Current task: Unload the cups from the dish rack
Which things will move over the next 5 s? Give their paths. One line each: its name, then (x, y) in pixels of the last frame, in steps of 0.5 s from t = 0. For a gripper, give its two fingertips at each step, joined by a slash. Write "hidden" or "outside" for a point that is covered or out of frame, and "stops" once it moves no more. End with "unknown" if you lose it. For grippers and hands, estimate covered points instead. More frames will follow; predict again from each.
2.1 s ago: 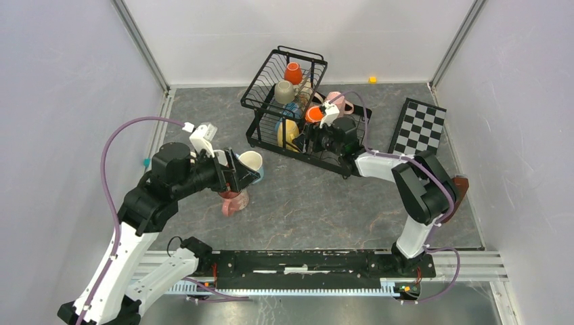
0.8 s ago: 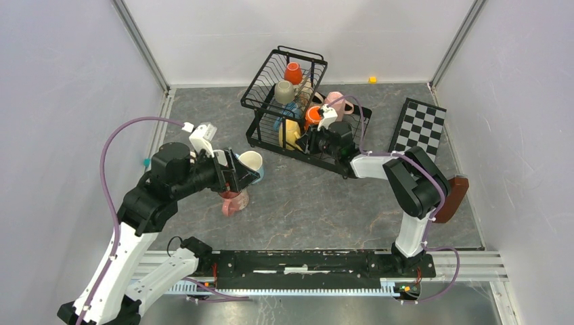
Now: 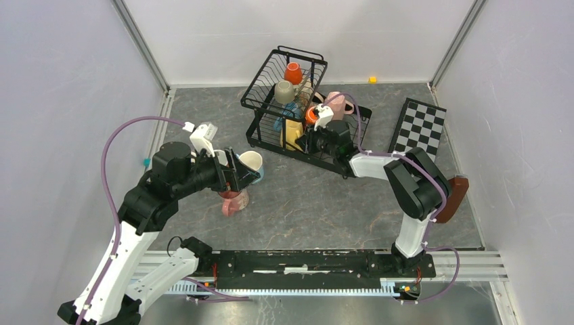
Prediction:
yellow mug: (291, 135) (303, 136) (309, 139) (316, 139) (322, 138) (323, 144) (311, 159) (303, 161) (298, 162) stops
robot's left gripper: (238, 172)/(259, 174) (239, 172)/(259, 174) (242, 175)/(262, 174) (251, 177)/(266, 171) (259, 178)/(271, 169) (269, 177)/(276, 164) (280, 176)/(286, 162) (283, 174)/(286, 158) (291, 164)/(288, 149) (291, 154)/(290, 151) (292, 151)/(292, 150)
robot's right gripper: (297, 140)/(301, 139) (307, 144)/(310, 142) (313, 146)/(316, 145) (321, 145)/(324, 144) (327, 143)/(330, 143) (329, 148)/(331, 147) (316, 165)/(319, 164) (311, 166)/(313, 166) (307, 169)/(308, 169) stops

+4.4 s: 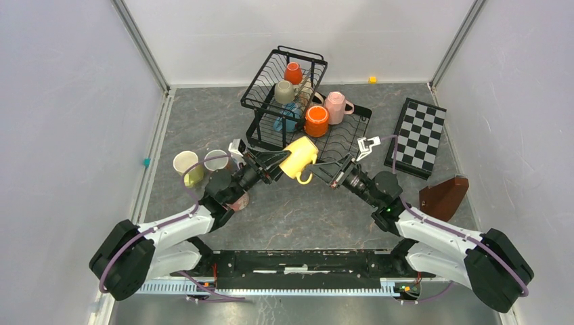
yellow mug: (299, 159) (296, 162) (292, 165) (278, 184) (270, 202) (265, 208) (261, 201) (258, 196) stops
robot's left gripper: (292, 156)/(290, 151) (292, 151)/(292, 150) (289, 158)/(289, 158) (280, 178)/(280, 178) (279, 201)/(280, 201) (276, 204)/(276, 204) (273, 197)/(274, 197) (269, 194)/(270, 194) (268, 196)/(269, 196) (265, 190)/(276, 194) (260, 181)/(285, 188)
robot's right gripper: (306, 167)/(307, 167) (304, 169)/(308, 168) (314, 163)/(330, 162) (320, 163)/(342, 160) (320, 166)/(342, 162) (321, 165)/(343, 161) (323, 165)/(345, 161) stops

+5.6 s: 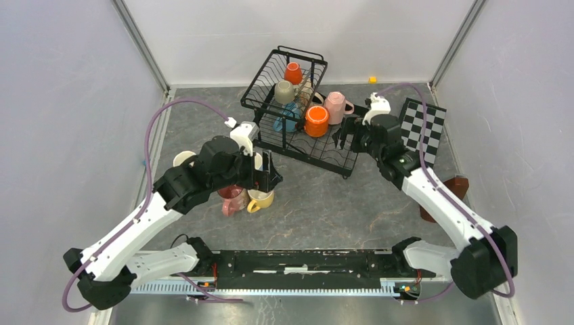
pale pink mug: (337, 107) (337, 107) (337, 107) (337, 109) (339, 112) (346, 124) (342, 132) stops
robot's left gripper: (257, 171)/(281, 177) (254, 174)/(277, 181) (248, 178)/(271, 185) (247, 180)/(270, 186) (247, 181)/(270, 187) (249, 181)/(271, 187) (250, 183)/(273, 189) stops
robot's right gripper: (334, 135)/(359, 135) (329, 103)/(352, 99) (327, 90)/(349, 85) (325, 102)/(346, 97) (330, 101)/(349, 98) (340, 114)/(360, 115) (335, 121)/(356, 123) (332, 126)/(355, 122) (330, 129)/(350, 118) (329, 133)/(347, 121) (330, 135)/(347, 126)

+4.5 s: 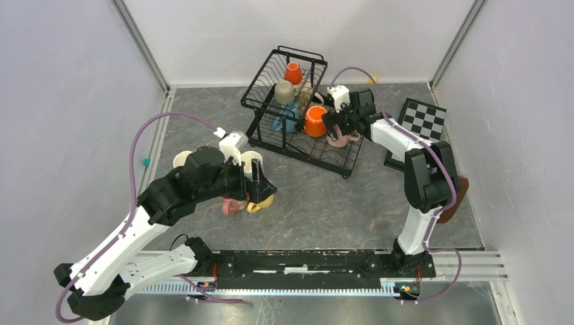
pale pink mug: (340, 134) (340, 136) (344, 134) (347, 137) (333, 146) (316, 151) (312, 155) (311, 157) (310, 159) (308, 161) (302, 163)
robot's left gripper: (253, 183)/(276, 189) (254, 183)/(276, 189) (258, 181)/(279, 184) (269, 176)/(288, 178) (287, 172)/(301, 172) (293, 164)/(304, 165) (299, 159)/(306, 161) (306, 159)/(311, 161) (309, 160)/(312, 162) (311, 159)/(312, 160) (304, 162)/(305, 163)
robot's right gripper: (329, 134)/(347, 121) (330, 135)/(347, 126) (337, 128)/(356, 123) (340, 134)/(360, 132) (325, 144)/(338, 143) (310, 149)/(317, 150) (307, 150)/(310, 155) (309, 150)/(310, 159) (307, 151)/(308, 159) (307, 149)/(307, 158) (311, 153)/(315, 158)

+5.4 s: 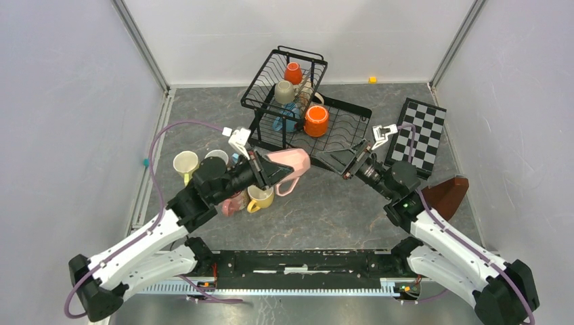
pale pink mug: (288, 167) (235, 179) (199, 188) (198, 193) stops
robot's left gripper: (291, 166)/(292, 167) (242, 170)/(243, 170) (204, 176)/(206, 175) (202, 190)/(204, 189) (208, 192)/(209, 191) (208, 191)/(210, 190) (204, 186)/(210, 181) (193, 183)/(213, 167) (208, 172)/(229, 159) (238, 177)/(260, 173) (239, 174)/(261, 171)
robot's right gripper: (317, 153)/(320, 156) (317, 154)/(327, 154) (317, 158)/(330, 155) (319, 159)/(332, 154) (319, 160)/(333, 155) (318, 161)/(332, 155) (315, 161)/(329, 156) (315, 160)/(330, 156) (318, 147)/(338, 144) (322, 126)/(344, 126) (309, 100)/(330, 100)

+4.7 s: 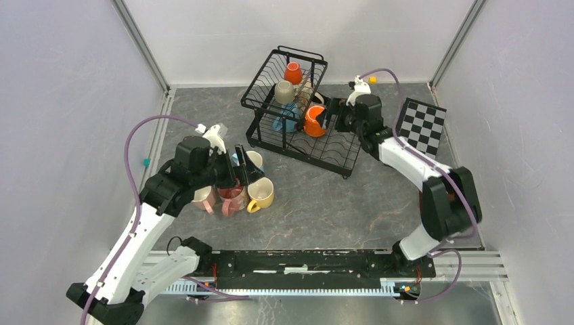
large orange mug with black handle: (316, 120) (316, 120) (316, 120) (315, 121) (315, 122) (318, 124) (331, 125) stops
robot's right gripper: (318, 117)/(339, 118) (309, 100)/(330, 100) (309, 106)/(329, 106) (307, 111)/(326, 110) (307, 114)/(326, 111) (310, 115)/(330, 112) (324, 117)/(344, 114) (328, 116)/(349, 113) (333, 124)/(356, 124) (333, 131)/(353, 135) (343, 133)/(351, 135)

